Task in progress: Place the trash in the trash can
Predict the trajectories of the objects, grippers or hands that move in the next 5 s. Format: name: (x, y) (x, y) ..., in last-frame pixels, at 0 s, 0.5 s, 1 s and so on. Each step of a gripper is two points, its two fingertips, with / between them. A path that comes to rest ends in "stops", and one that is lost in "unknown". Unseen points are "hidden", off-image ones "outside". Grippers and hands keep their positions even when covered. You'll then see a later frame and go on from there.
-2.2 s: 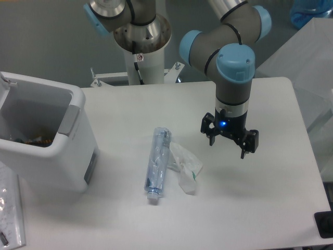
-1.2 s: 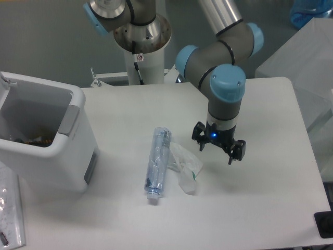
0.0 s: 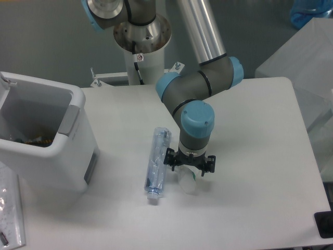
crumpled white plastic wrapper: (186, 167) (191, 170) (199, 179) (202, 196) (173, 197) (105, 173) (62, 150) (47, 136) (36, 126) hidden hidden
gripper: (202, 174)/(175, 169) (190, 173)/(187, 172) (191, 175)/(191, 175) (198, 199)/(198, 199) (167, 196)/(166, 196) (97, 168)/(95, 168) (23, 141)/(19, 139) (14, 111)/(4, 106) (33, 114)/outside (90, 129)/(50, 114) (186, 171)/(148, 166)

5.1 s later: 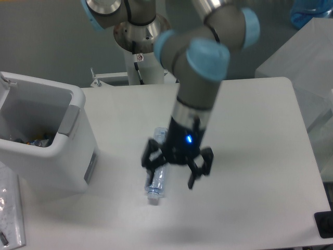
clear plastic bottle: (158, 165) (158, 165) (158, 165) (158, 165) hidden hidden hidden hidden (168, 172) (144, 159) (108, 140)
gripper: (190, 185)/(153, 181) (197, 203)/(165, 202) (181, 206)/(151, 202) (172, 204)/(144, 199) (167, 202)/(144, 197) (165, 200)/(146, 196) (161, 199)/(150, 197) (162, 203)/(153, 201) (168, 209)/(159, 208) (163, 208)/(152, 205) (134, 176)/(122, 170)

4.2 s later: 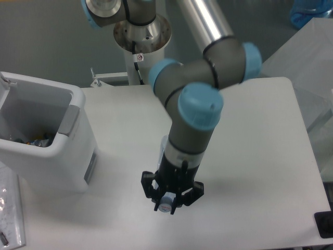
clear plastic bottle: (168, 172) (132, 153) (96, 133) (45, 110) (18, 103) (21, 116) (22, 132) (24, 137) stops
gripper: (169, 210)/(160, 208) (156, 205)/(144, 200) (117, 161)/(105, 153) (14, 112)/(3, 100) outside outside outside (10, 122)/outside (170, 173)/(134, 151) (245, 190)/(207, 181) (249, 181)/(215, 170)

